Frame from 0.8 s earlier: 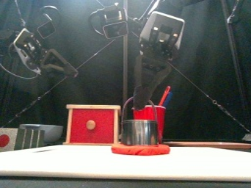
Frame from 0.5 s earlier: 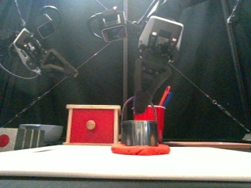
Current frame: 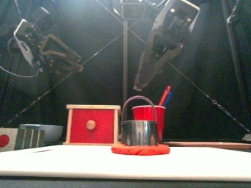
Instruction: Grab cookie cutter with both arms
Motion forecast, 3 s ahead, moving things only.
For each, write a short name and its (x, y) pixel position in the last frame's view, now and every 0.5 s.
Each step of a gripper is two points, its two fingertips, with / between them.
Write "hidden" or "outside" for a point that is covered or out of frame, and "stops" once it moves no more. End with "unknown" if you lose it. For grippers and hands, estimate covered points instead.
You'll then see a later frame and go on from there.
left gripper: (80, 59)/(82, 69) (102, 69)/(102, 80) (116, 76)/(114, 86) (125, 84)/(122, 94) (129, 95)/(126, 104) (130, 106)/(127, 112) (131, 116)/(128, 120)
right gripper: (139, 91)/(135, 89) (165, 108)/(160, 105) (169, 110)/(165, 107) (160, 106)/(157, 103) (154, 108)/(151, 105) (150, 113)/(147, 111) (147, 119)/(144, 117)

